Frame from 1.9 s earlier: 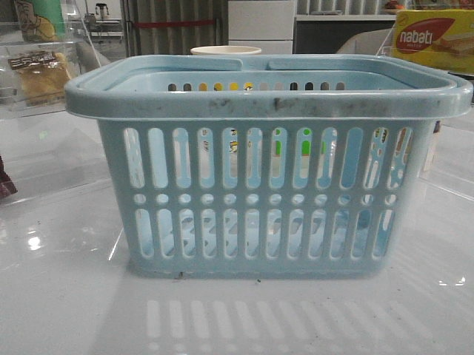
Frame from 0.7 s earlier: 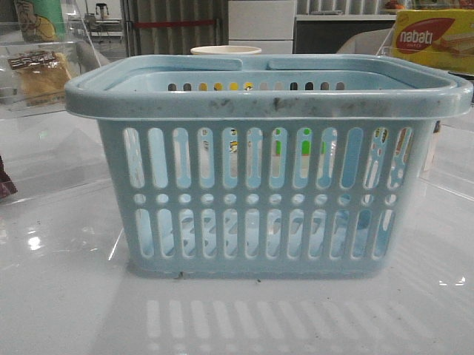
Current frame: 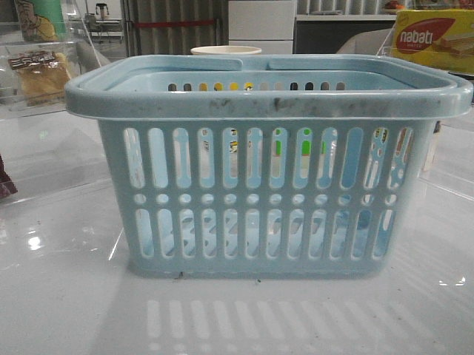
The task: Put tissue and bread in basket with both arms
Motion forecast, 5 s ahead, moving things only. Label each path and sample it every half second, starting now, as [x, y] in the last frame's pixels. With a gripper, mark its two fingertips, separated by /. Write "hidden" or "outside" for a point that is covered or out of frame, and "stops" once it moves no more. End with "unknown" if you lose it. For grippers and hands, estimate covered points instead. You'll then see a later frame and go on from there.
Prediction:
black tissue pack: hidden hidden hidden hidden hidden hidden hidden hidden hidden [306, 69] [312, 175]

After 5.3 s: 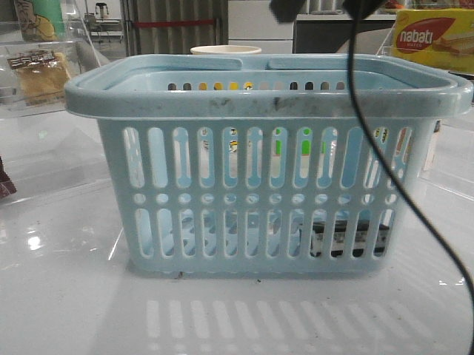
bread in clear wrapper: [41, 75] [41, 75] [41, 75] [41, 75] [42, 75] [44, 72] [45, 71] [46, 71] [47, 70] [30, 15] hidden
left gripper: outside outside outside outside [44, 59]/[0, 52] [58, 81]/[0, 74] [61, 82]/[0, 75] [56, 83]/[8, 80] [42, 79]/[20, 78] outside outside

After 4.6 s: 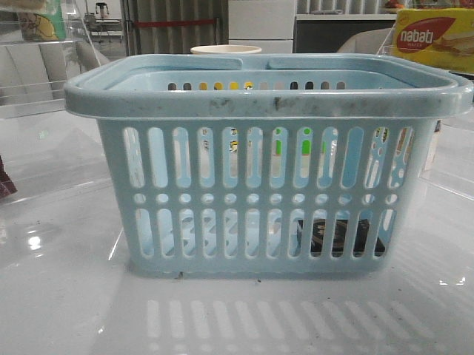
bread in clear wrapper: [26, 1] hidden hidden hidden [216, 162] [209, 181] [206, 188] stops

